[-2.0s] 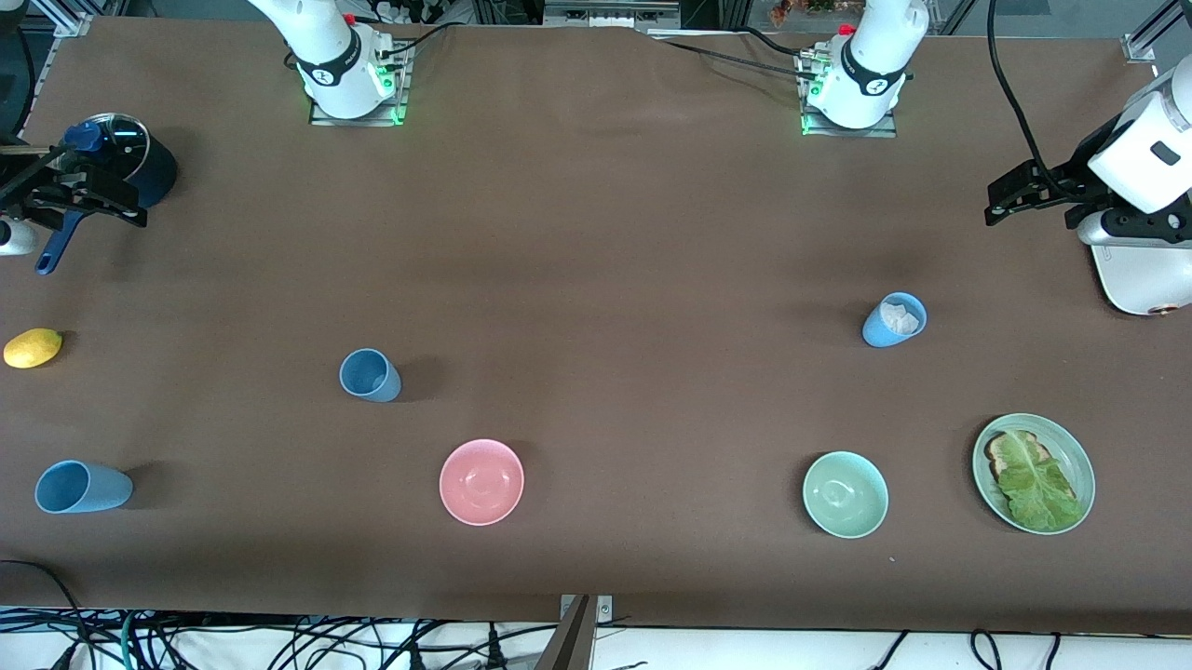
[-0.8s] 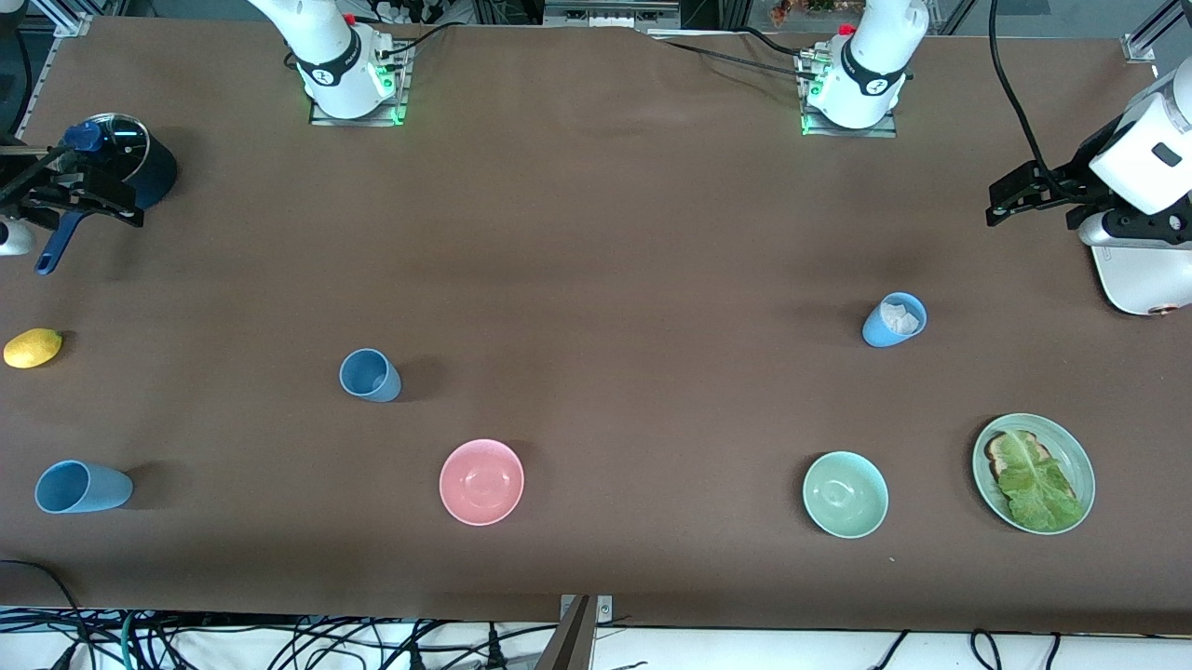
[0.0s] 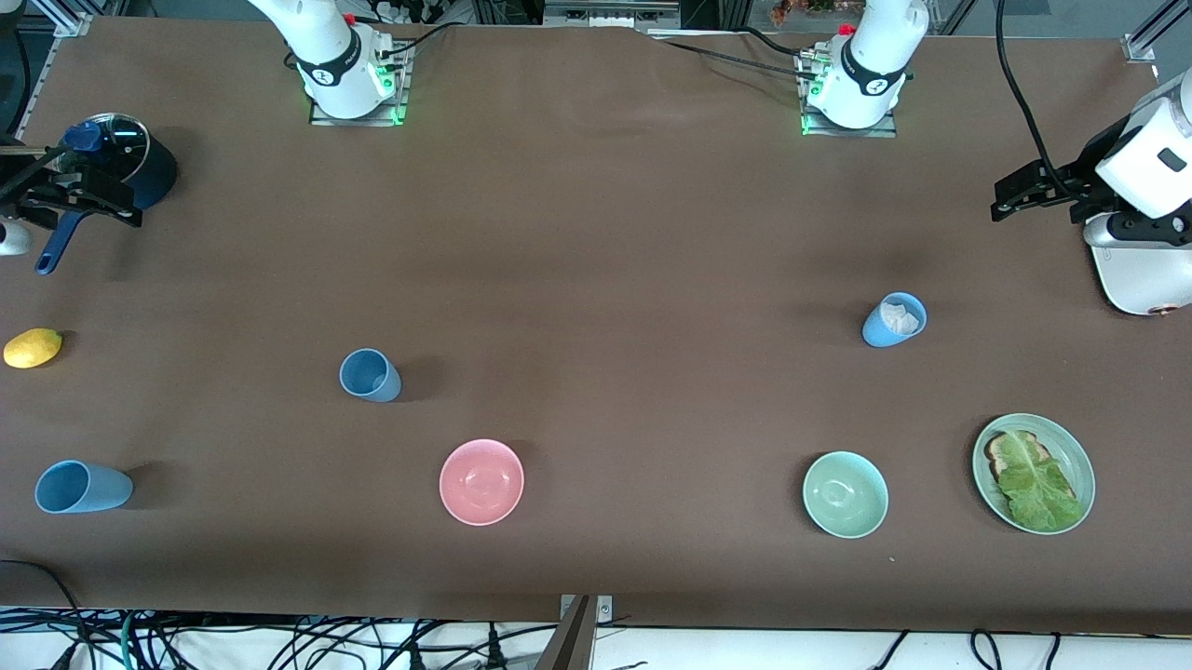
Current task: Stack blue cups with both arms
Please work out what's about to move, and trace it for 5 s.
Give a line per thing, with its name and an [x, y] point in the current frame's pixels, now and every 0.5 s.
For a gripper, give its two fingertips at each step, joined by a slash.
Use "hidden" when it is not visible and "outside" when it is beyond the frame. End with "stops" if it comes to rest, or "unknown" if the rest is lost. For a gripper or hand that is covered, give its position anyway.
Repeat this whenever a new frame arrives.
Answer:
blue cup with white contents: [894, 320] [894, 320] [894, 320] [894, 320] [894, 320] [894, 320] [894, 320] [895, 318] [854, 318] [740, 318] [693, 320]
robot's left gripper: [996, 213]/[1069, 215] [993, 220]/[1065, 221] [996, 221]/[1069, 222] [1008, 282]/[1075, 282] [952, 306]/[1010, 309] [910, 311]/[962, 314] [906, 312]/[936, 314] [920, 315]/[923, 315] [909, 317]/[912, 317] [762, 314]/[765, 314] [665, 313]/[668, 313]

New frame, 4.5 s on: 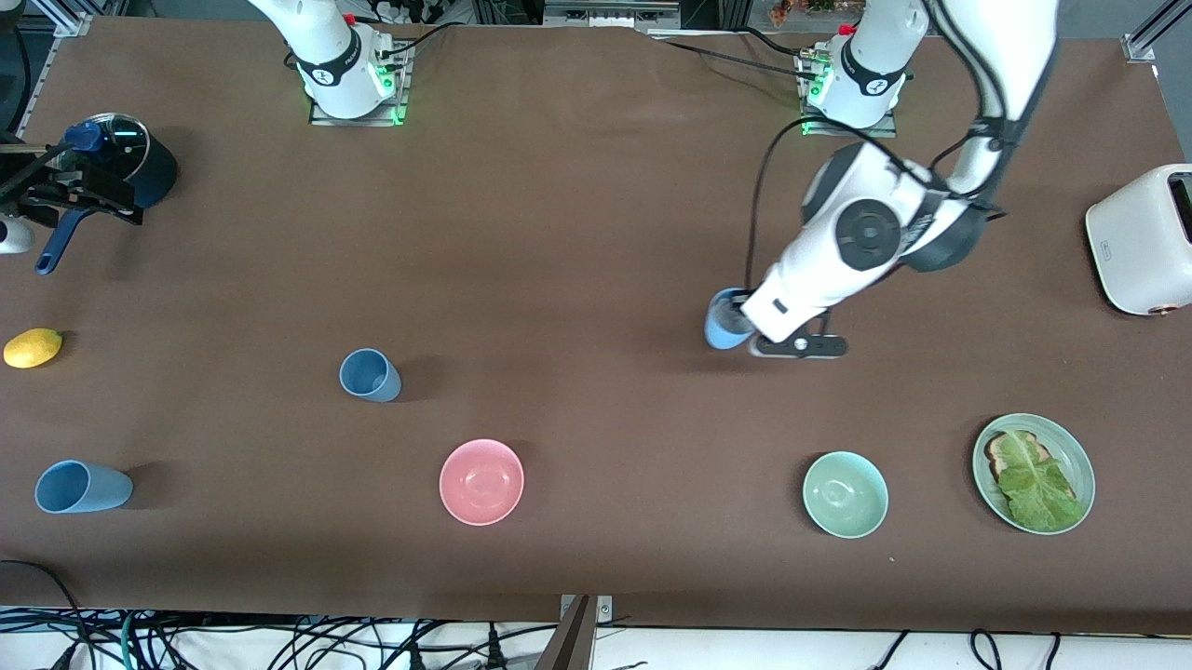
blue cup with white contents: [730, 318] [690, 321] [649, 323] [635, 324] stops
robot's left gripper: [750, 315]/[753, 316] [663, 314]/[666, 313] [658, 320]/[661, 320] [648, 318]/[663, 316] [634, 315]/[683, 309] [657, 288]/[713, 281] [750, 259]/[816, 249] [862, 262]/[936, 259] [935, 259]/[1008, 259] [946, 241]/[1013, 236] [958, 235]/[1028, 230]
robot's right gripper: [59, 220]/[136, 218] [61, 224]/[138, 222] [77, 234]/[153, 230] [97, 257]/[171, 252] [146, 297]/[218, 289] [172, 302]/[242, 292] [208, 337]/[274, 326] [249, 379]/[309, 369] [279, 382]/[329, 373] [302, 383]/[348, 373] [324, 378]/[353, 372]

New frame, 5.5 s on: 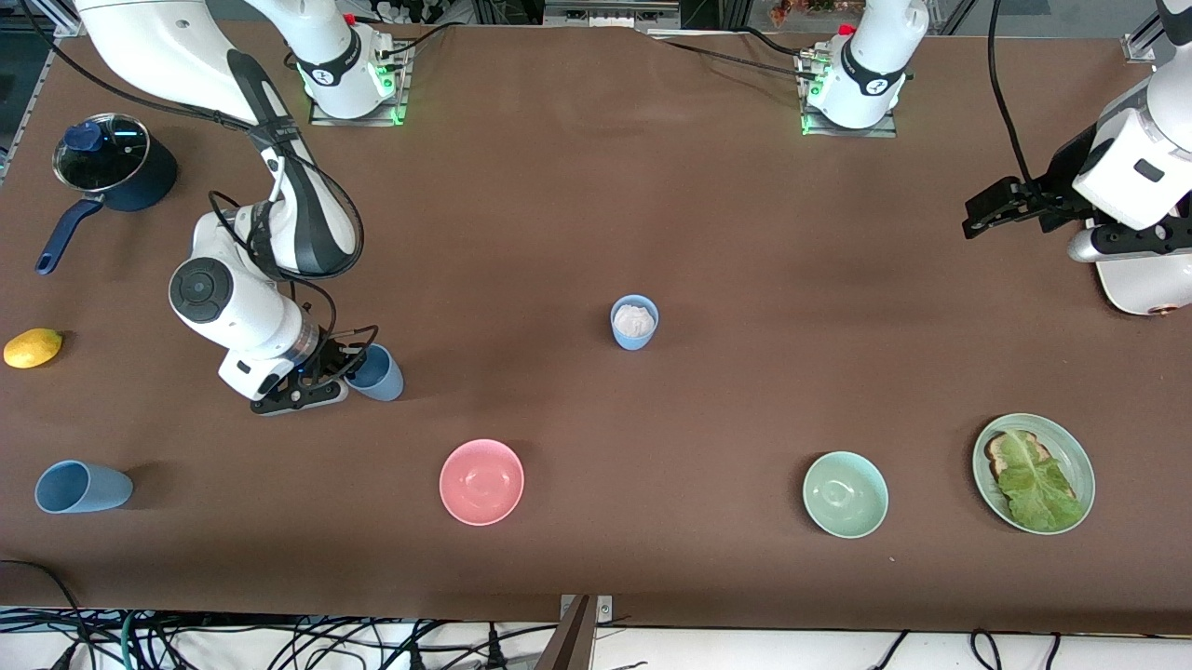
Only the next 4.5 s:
empty blue cup: [372, 372] [380, 356] [451, 324] [554, 307] [620, 301] [638, 310] stops
robot's left gripper: [968, 230]/[1039, 225] [982, 233]/[1058, 227] [983, 232]/[1060, 230] [990, 233]/[1065, 231] [989, 233]/[1064, 231] [989, 233]/[1064, 231] [988, 233]/[1063, 231] stops
robot's right gripper: [344, 376]/[348, 375] [347, 362]/[350, 362] [418, 327]/[420, 327] [523, 303]/[526, 303] [593, 296]/[595, 296] [611, 306]/[613, 306] [607, 304]/[610, 304] [607, 304]/[610, 304] [566, 303]/[609, 307] [376, 300]/[443, 298]

